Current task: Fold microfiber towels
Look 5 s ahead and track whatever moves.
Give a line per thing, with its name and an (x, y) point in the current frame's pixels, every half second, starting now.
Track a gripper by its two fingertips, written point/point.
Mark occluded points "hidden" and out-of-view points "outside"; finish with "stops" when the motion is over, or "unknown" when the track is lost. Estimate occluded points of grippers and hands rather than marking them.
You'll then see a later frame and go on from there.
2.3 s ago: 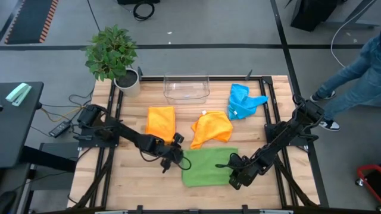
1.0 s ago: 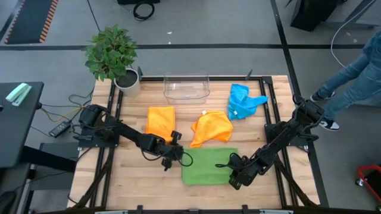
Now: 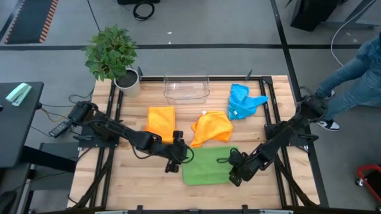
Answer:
green microfiber towel: (211, 166) (212, 166) (212, 166) (212, 166) (213, 166) (212, 166) (205, 166) (196, 167) (192, 167) stops
robot's left gripper: (189, 148)/(188, 158) (191, 172)/(190, 178) (189, 174)/(189, 179) (190, 165)/(190, 170) (190, 167)/(191, 171) (195, 166)/(195, 170) (185, 160)/(185, 164) (171, 167)/(171, 168) (169, 169)/(169, 170) (170, 170)/(170, 171) (175, 165)/(175, 167)
robot's right gripper: (230, 174)/(230, 174) (236, 154)/(239, 152) (234, 152)/(240, 149) (232, 150)/(235, 148) (236, 154)/(236, 154) (223, 151)/(223, 151) (204, 153)/(204, 153) (186, 158)/(186, 158) (179, 154)/(180, 154) (175, 155)/(182, 152) (204, 164)/(212, 162)

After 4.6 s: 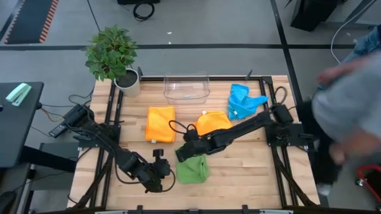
green microfiber towel: (192, 166) (191, 165) (191, 165) (190, 164) (190, 165) (190, 167) (191, 169) (195, 172) (205, 172) stops
robot's left gripper: (170, 170)/(170, 171) (177, 164)/(177, 166) (180, 162)/(180, 163) (179, 162)/(179, 162) (178, 161)/(178, 162) (177, 160)/(177, 161) (179, 155)/(179, 155) (180, 155)/(180, 155) (182, 187)/(182, 187) (187, 179)/(185, 182) (193, 176)/(186, 183)
robot's right gripper: (178, 153)/(186, 149) (203, 165)/(211, 163) (199, 162)/(208, 160) (201, 163)/(203, 162) (190, 169)/(190, 169) (187, 184)/(190, 180) (197, 186)/(198, 184) (203, 184)/(203, 184) (224, 171)/(224, 171) (235, 167)/(236, 166) (237, 174)/(239, 171)

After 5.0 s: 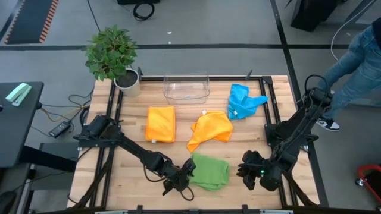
robot's left gripper: (193, 176)/(186, 183) (194, 179)/(190, 183) (192, 182)/(191, 183) (195, 179)/(195, 180) (196, 176)/(196, 177) (195, 176)/(195, 177) (197, 165)/(197, 165) (186, 170)/(186, 171) (184, 169)/(183, 172) (192, 164)/(189, 173) (191, 173)/(191, 174)
robot's right gripper: (237, 174)/(238, 170) (235, 173)/(237, 169) (234, 178)/(235, 174) (226, 188)/(224, 180) (224, 188)/(222, 179) (224, 185)/(224, 183) (223, 184)/(223, 184) (212, 194)/(212, 194) (214, 193)/(214, 192) (217, 189)/(218, 182) (222, 178)/(222, 178)

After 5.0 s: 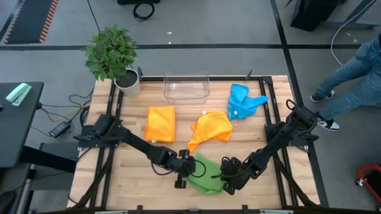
green microfiber towel: (206, 174) (208, 166) (206, 164) (205, 166) (206, 168) stops
robot's left gripper: (191, 172)/(191, 173) (200, 182)/(200, 182) (194, 160)/(194, 161) (187, 169)/(187, 170) (190, 179)/(189, 180) (191, 164)/(191, 164) (188, 174)/(188, 175) (194, 180)/(194, 180) (211, 159)/(212, 160) (217, 147)/(217, 155) (224, 151)/(222, 158)
robot's right gripper: (221, 179)/(222, 179) (221, 156)/(221, 156) (221, 174)/(221, 174) (221, 175)/(221, 175) (223, 161)/(223, 161) (220, 170)/(220, 170) (228, 163)/(228, 163) (230, 161)/(230, 161) (228, 159)/(228, 159) stops

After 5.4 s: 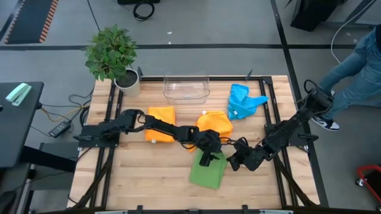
robot's left gripper: (221, 152)/(219, 159) (221, 156)/(220, 157) (206, 155)/(205, 155) (196, 164)/(195, 165) (197, 162)/(197, 163) (202, 161)/(202, 161) (202, 162)/(202, 162) (200, 160)/(199, 161) (200, 158)/(200, 158) (204, 149)/(204, 150) (205, 147)/(205, 148)
robot's right gripper: (227, 159)/(227, 159) (227, 159)/(227, 159) (221, 153)/(224, 150) (209, 150)/(212, 146) (203, 150)/(204, 148) (198, 151)/(198, 151) (189, 161)/(189, 161) (188, 155)/(188, 154) (200, 151)/(201, 146) (217, 167)/(218, 161) (210, 173)/(210, 172)

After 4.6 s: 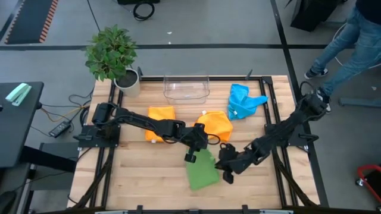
robot's left gripper: (205, 148)/(205, 149) (205, 147)/(205, 148) (209, 138)/(208, 143) (198, 155)/(196, 164) (199, 179)/(199, 181) (197, 184)/(197, 185) (195, 186)/(195, 187) (195, 187)/(195, 187) (195, 186)/(195, 188) (191, 172)/(190, 178) (191, 173)/(190, 179)
robot's right gripper: (216, 167)/(216, 164) (211, 173)/(211, 173) (217, 173)/(217, 173) (220, 163)/(220, 163) (218, 162)/(218, 161) (214, 155)/(214, 155) (215, 154)/(215, 154) (215, 163)/(215, 163) (215, 164)/(215, 164) (206, 149)/(209, 145) (202, 149)/(207, 143)

